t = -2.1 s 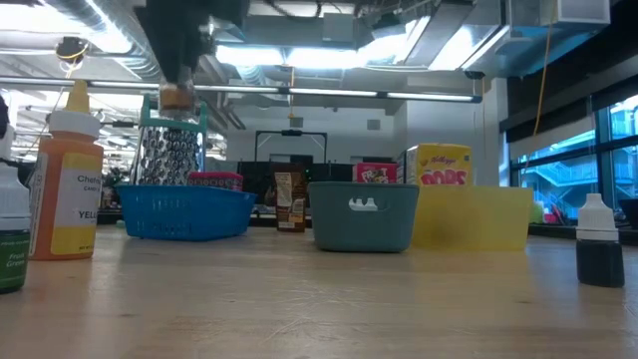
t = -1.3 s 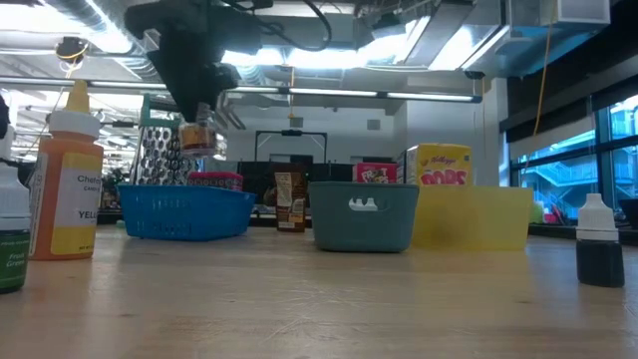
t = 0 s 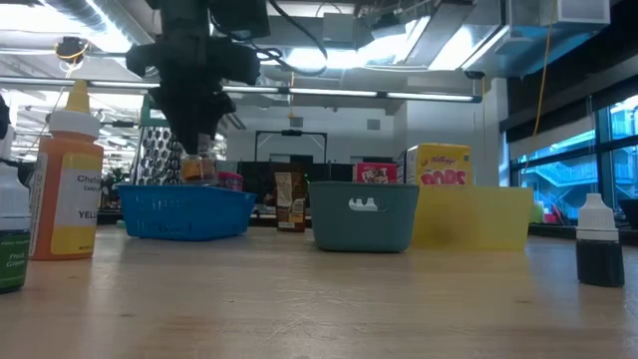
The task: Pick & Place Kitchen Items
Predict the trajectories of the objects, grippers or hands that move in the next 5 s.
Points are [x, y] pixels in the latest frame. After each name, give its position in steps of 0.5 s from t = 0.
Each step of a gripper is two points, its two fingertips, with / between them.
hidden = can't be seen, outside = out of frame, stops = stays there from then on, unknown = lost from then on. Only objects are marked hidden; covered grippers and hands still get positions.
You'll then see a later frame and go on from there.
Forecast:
small clear bottle with orange label: [200, 164] [203, 173] [204, 193] [206, 202] [206, 202] hidden hidden hidden hidden hidden hidden
robot's left gripper: [205, 157]/[193, 153] [209, 162]/[197, 157] [208, 185]/[196, 182] [213, 195]/[201, 194] [213, 195]/[200, 193] [213, 195]/[199, 193] [213, 192]/[197, 190] [222, 134]/[206, 130] [187, 30]/[164, 18] [152, 7]/outside [153, 14]/[123, 2]

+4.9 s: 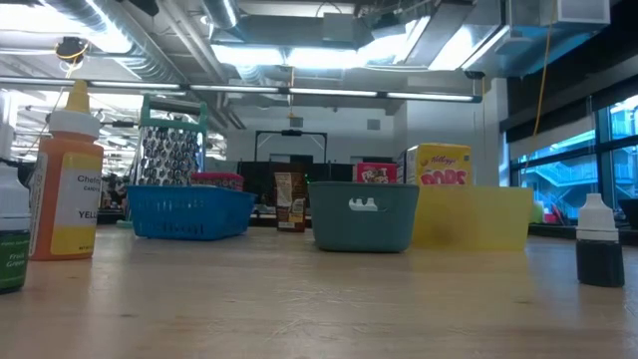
robot's left gripper: [153, 15]/[123, 3] [153, 13]/outside [154, 14]/outside [155, 12]/outside [153, 12]/outside [150, 24]/[120, 11] [147, 35]/[116, 23] [153, 26]/[120, 14] stops
robot's right gripper: outside outside outside outside [477, 91]/[493, 110] [517, 114]/[549, 120] [519, 116]/[557, 125] [552, 186]/[585, 183] [556, 187]/[589, 183] [560, 187]/[594, 184] [588, 252]/[618, 238]

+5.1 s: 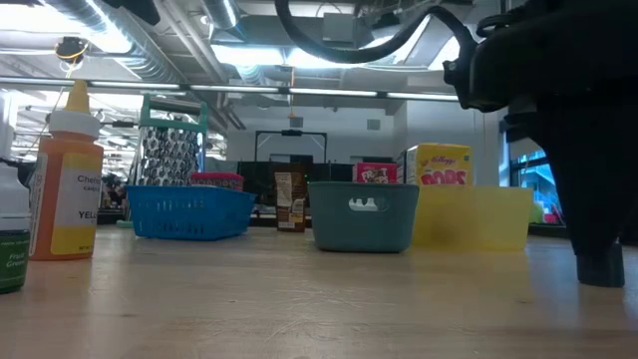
dark dropper bottle with white cap: [599, 242] [599, 242] [599, 242] [587, 237] [574, 232] [517, 199] [430, 147] [379, 131] [380, 167] [377, 184] [378, 184]
robot's left gripper: [154, 24]/[120, 9] [154, 24]/[120, 9] [154, 24]/[120, 9] [154, 24]/[120, 9] [152, 31]/[120, 14] [137, 31]/outside outside outside outside outside outside
robot's right gripper: [586, 252]/[616, 239] [568, 250]/[594, 240] [581, 252]/[603, 242] [585, 250]/[600, 244] [573, 247]/[580, 243] [523, 148]/[526, 150] [389, 101]/[397, 105] [376, 128]/[384, 130] [377, 163]/[385, 164] [367, 176]/[377, 177] [368, 177]/[380, 178]

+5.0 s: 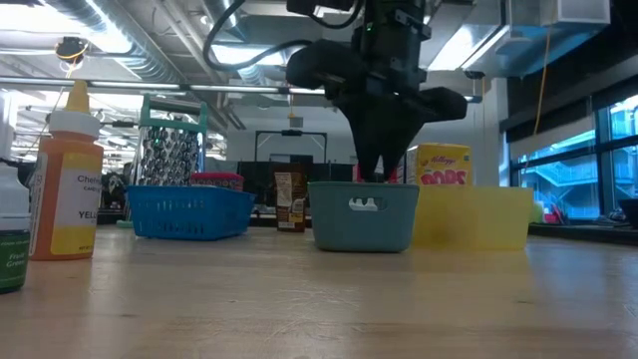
dark dropper bottle with white cap: [378, 184] [381, 201] [376, 216] [375, 220] stops
robot's right gripper: [368, 177]/[380, 178] [369, 193]/[381, 193] [366, 209]/[379, 209] [364, 211]/[376, 211] [363, 211]/[376, 211] [362, 211]/[377, 211] [358, 210]/[373, 211] [360, 210]/[375, 211] [360, 210]/[374, 211] [360, 210]/[374, 211] [353, 210]/[379, 211]

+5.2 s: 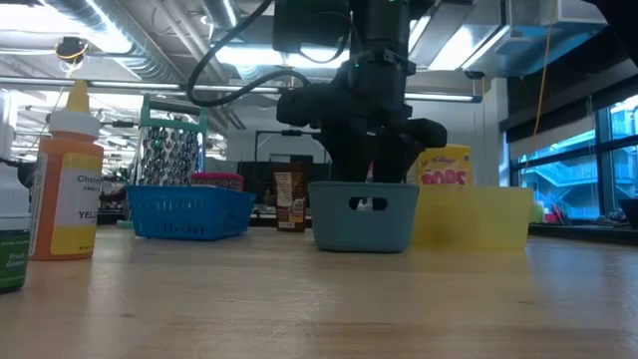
robot's right gripper: [350, 209]/[376, 210] [347, 191]/[374, 194] [323, 127]/[350, 140] outside outside outside outside outside outside outside outside

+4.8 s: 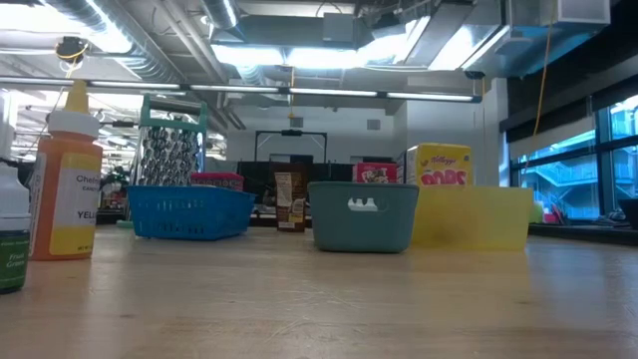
robot's left gripper: outside outside outside outside outside [183, 0]/outside [188, 5]/outside stops

